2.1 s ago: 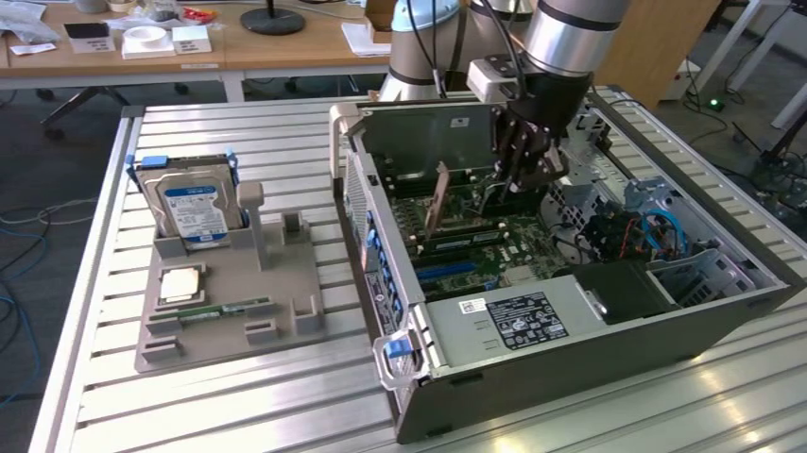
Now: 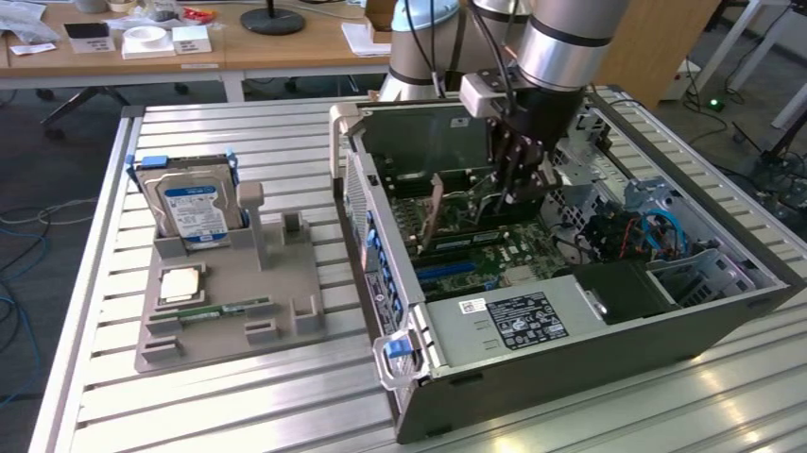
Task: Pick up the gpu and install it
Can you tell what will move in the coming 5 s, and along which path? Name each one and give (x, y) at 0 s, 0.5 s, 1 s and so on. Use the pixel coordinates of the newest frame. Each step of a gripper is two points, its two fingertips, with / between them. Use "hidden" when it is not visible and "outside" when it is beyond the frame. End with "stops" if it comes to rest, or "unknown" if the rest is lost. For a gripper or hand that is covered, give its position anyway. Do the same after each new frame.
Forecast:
graphics card: (482, 211) (476, 215) (473, 218) (472, 221) (471, 223) (470, 223) (469, 224) (468, 225) (466, 226) (464, 228) (461, 231)
gripper: (495, 203)/(501, 211) (488, 205)/(493, 214) (487, 208)/(492, 217) (487, 212)/(493, 221) (485, 214)/(491, 223) (484, 214)/(490, 224) (482, 216)/(487, 225) (479, 216)/(484, 226) (477, 218)/(482, 227) stops

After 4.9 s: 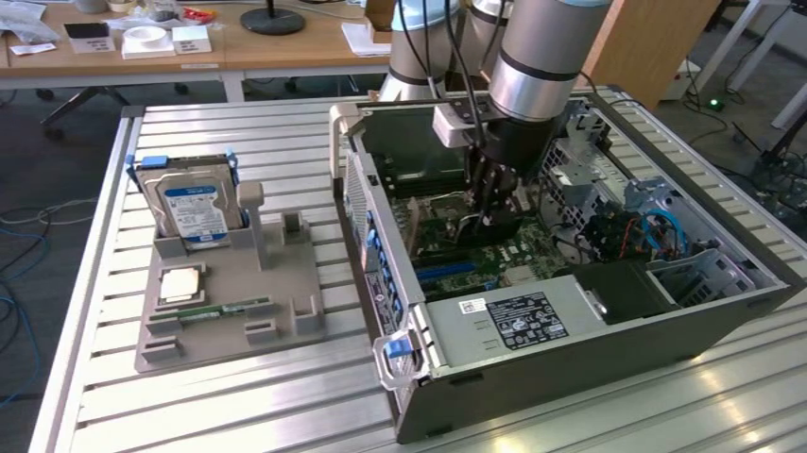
graphics card: (462, 230) (460, 232) (460, 234) (459, 237) (458, 237) (457, 238) (457, 239) (455, 240) stops
gripper: (474, 223)/(479, 232) (473, 224)/(478, 233) (473, 227)/(478, 236) (472, 228)/(477, 238) (470, 229)/(476, 238) (468, 229)/(474, 238) (468, 230)/(473, 239) (467, 231)/(472, 240) (464, 233)/(469, 242) stops

